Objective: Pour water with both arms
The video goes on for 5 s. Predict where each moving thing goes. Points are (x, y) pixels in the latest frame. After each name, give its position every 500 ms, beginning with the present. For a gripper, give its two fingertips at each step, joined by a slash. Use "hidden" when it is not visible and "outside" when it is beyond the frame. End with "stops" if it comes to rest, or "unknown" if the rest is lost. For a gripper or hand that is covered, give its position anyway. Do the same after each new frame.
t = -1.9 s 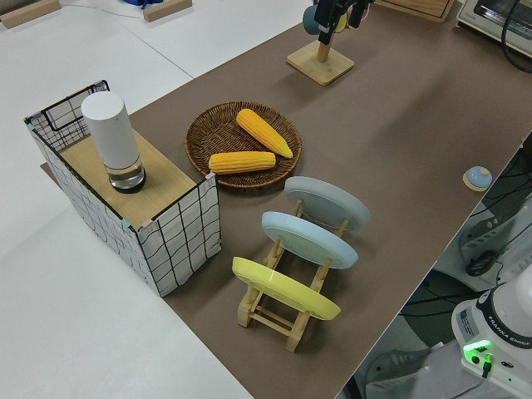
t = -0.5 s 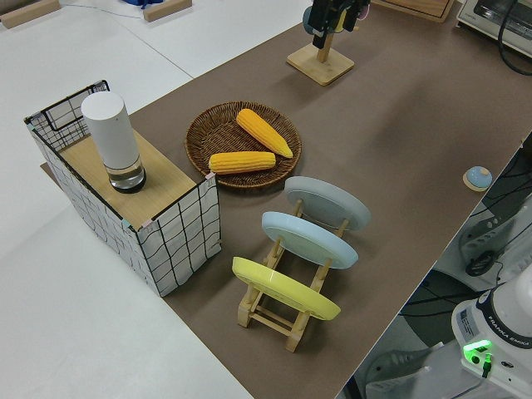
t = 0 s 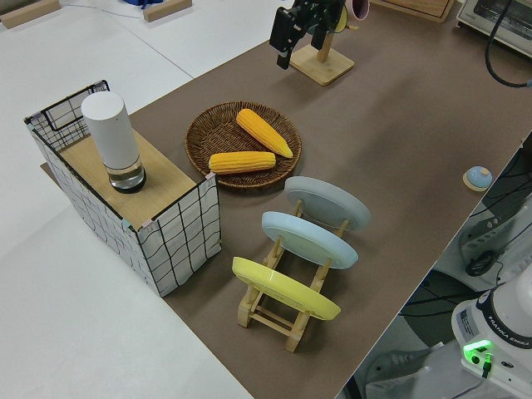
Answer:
robot's left gripper: (313, 50)/(281, 68) (279, 71)/(242, 93) (233, 103)/(191, 129) (171, 131)/(122, 159) (140, 131)/(96, 161) (140, 138)/(97, 166) (130, 141)/(99, 161) stops
robot's right gripper: outside outside outside outside outside outside/(357, 1) outside/(353, 3) outside/(352, 1) outside stops

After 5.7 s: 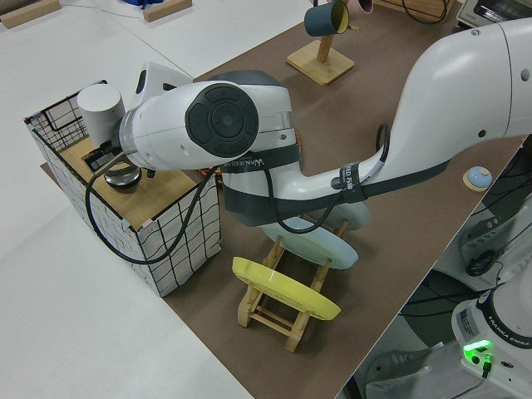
white and clear water bottle: (111, 136) (107, 125) (103, 114) (110, 97) (118, 80) (132, 64) (170, 52) (208, 39) (246, 33) (287, 44) (320, 56)
pink mug: (358, 2) (358, 1) (358, 1) hidden hidden hidden hidden hidden hidden hidden (412, 27)
robot's left gripper: (124, 138)/(94, 157) (118, 129)/(88, 148) (119, 116)/(87, 135) (121, 108)/(89, 127) (129, 97)/(97, 117) (150, 62)/(120, 81) (181, 40)/(155, 58) (216, 33)/(193, 51) (255, 38)/(236, 55) (297, 41)/(279, 57) (329, 65)/(313, 81)
robot's right gripper: outside outside outside outside outside outside outside outside outside (427, 1)/(427, 1) (423, 18)/(422, 18)

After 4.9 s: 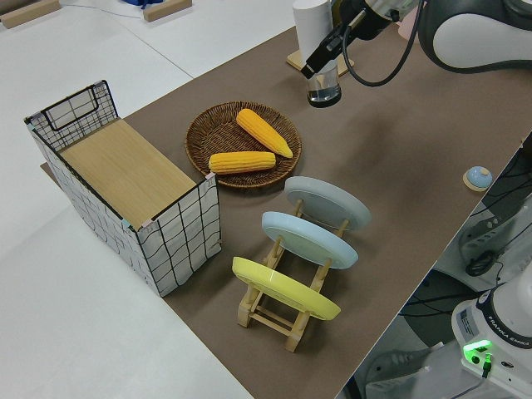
white and clear water bottle: (317, 52) (329, 69) (341, 87) (351, 101) (351, 102) (351, 103) (354, 104) (363, 108) (378, 119) (393, 130) (395, 135)
pink mug: (415, 22) (404, 42) (393, 63) (382, 84) (369, 106) (356, 128) (350, 138) stops
robot's left gripper: (322, 58)/(305, 74) (341, 83)/(325, 99) (351, 99)/(337, 115) (355, 106)/(340, 122) (355, 108)/(341, 124) (355, 109)/(341, 125) (356, 109)/(342, 125) (367, 112)/(353, 126) (388, 123)/(374, 137) (405, 136)/(389, 149) (403, 142)/(388, 155)
robot's right gripper: (427, 13)/(427, 13) (414, 33)/(413, 33) (390, 75)/(389, 75) (376, 106)/(375, 106) (368, 133)/(367, 133) (374, 127)/(361, 130) (376, 108)/(358, 111) (395, 47)/(382, 56) (413, 3)/(405, 19) outside outside

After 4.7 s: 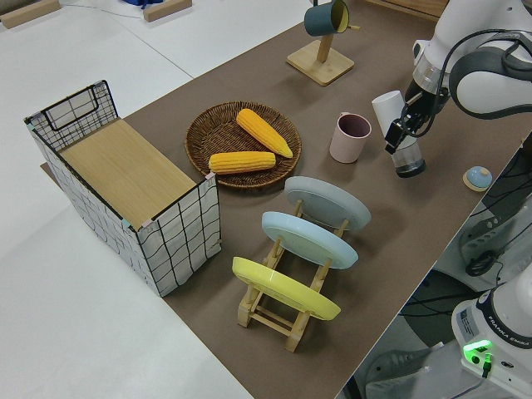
white and clear water bottle: (398, 134) (394, 136) (389, 138) (387, 140) (388, 140) (390, 139) (392, 137) (393, 134) (394, 128) (395, 124) (369, 104)
robot's left gripper: (405, 140)/(389, 152) (401, 142)/(386, 154) (394, 142)/(379, 154) (395, 144)/(379, 155) (396, 146)/(381, 157) (400, 144)/(384, 155) (400, 142)/(384, 153) (402, 140)/(386, 150) (399, 134)/(384, 145) (401, 133)/(386, 144) (382, 117)/(368, 130)

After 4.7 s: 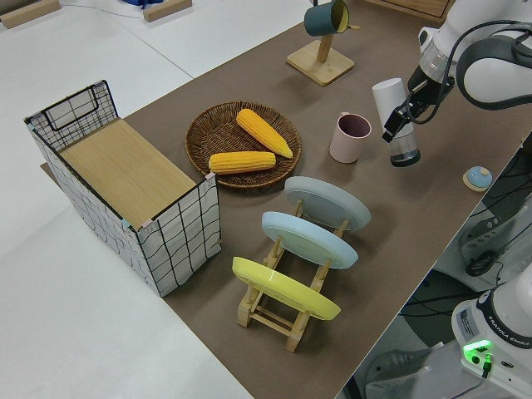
white and clear water bottle: (396, 122) (346, 88) (295, 53) (245, 22) (187, 36) (160, 67) (137, 101) (114, 134) (113, 139) stops
robot's left gripper: (400, 129)/(386, 140) (363, 107)/(350, 121) (322, 55)/(307, 70) (251, 29)/(230, 43) (198, 40)/(171, 55) (155, 75)/(123, 93) (132, 114)/(102, 133) (124, 137)/(95, 157) (127, 141)/(98, 160) (133, 135)/(93, 163) (137, 136)/(94, 165)

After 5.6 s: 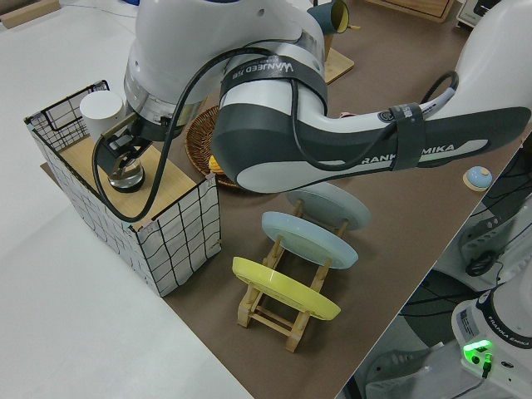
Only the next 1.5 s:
robot's left gripper: (162, 139)/(117, 170) (209, 114)/(172, 146) (256, 84)/(226, 110) (301, 46)/(272, 64)

